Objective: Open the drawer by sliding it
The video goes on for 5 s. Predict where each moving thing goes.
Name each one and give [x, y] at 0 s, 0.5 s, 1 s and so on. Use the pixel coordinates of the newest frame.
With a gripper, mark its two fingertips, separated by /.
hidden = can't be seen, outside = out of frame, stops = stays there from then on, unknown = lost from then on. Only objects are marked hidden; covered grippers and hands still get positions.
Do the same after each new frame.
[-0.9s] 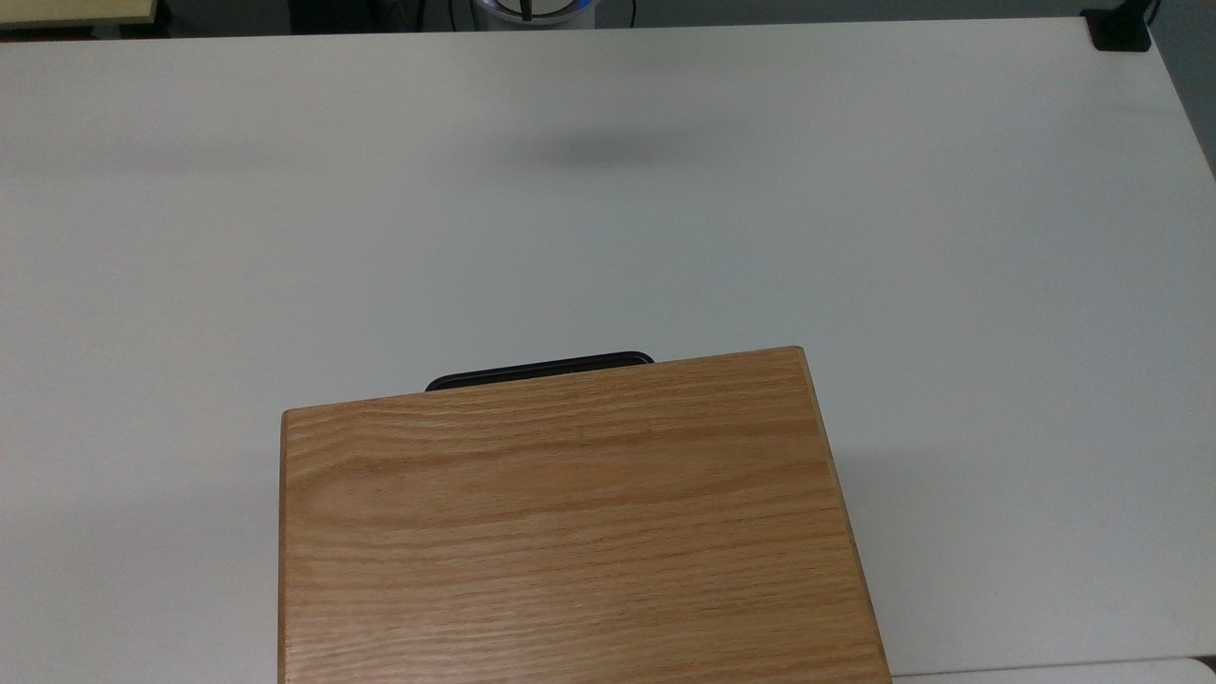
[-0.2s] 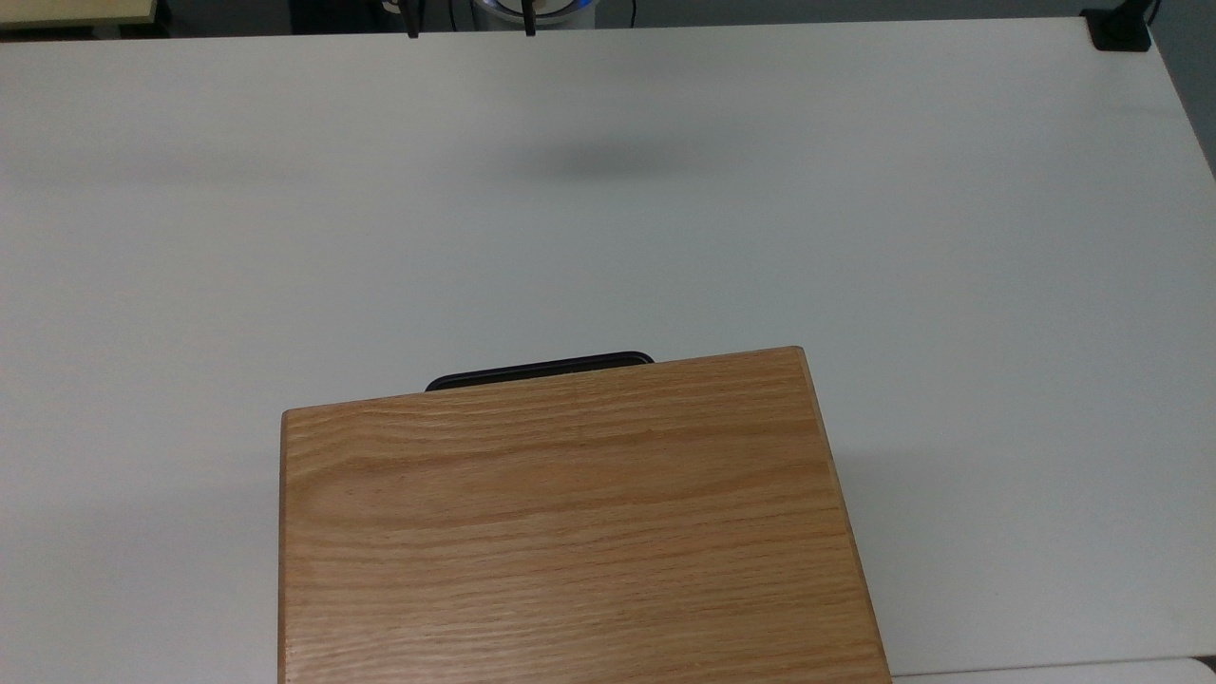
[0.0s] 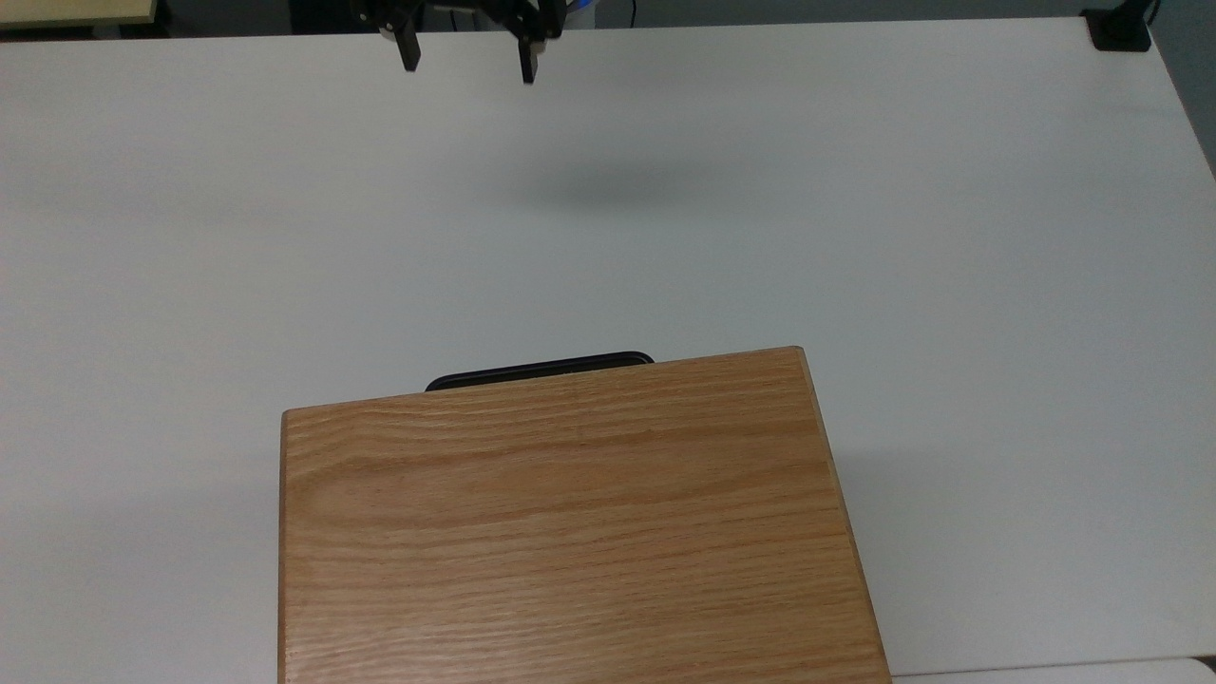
wooden drawer with black handle: [562, 545] [562, 545] [562, 545] [562, 545] [562, 545] [562, 545] [558, 506] [547, 428] [536, 345] [529, 292] [525, 270]
gripper: [420, 64]/[526, 76] [442, 127]/[504, 178] [493, 196]/[510, 242] [509, 282]/[519, 327] [518, 363]/[526, 397] [537, 380]/[540, 392] [533, 354]/[535, 364] [521, 266]/[524, 274] [513, 184]/[517, 191] [507, 133]/[513, 141] [526, 64]/[577, 82]

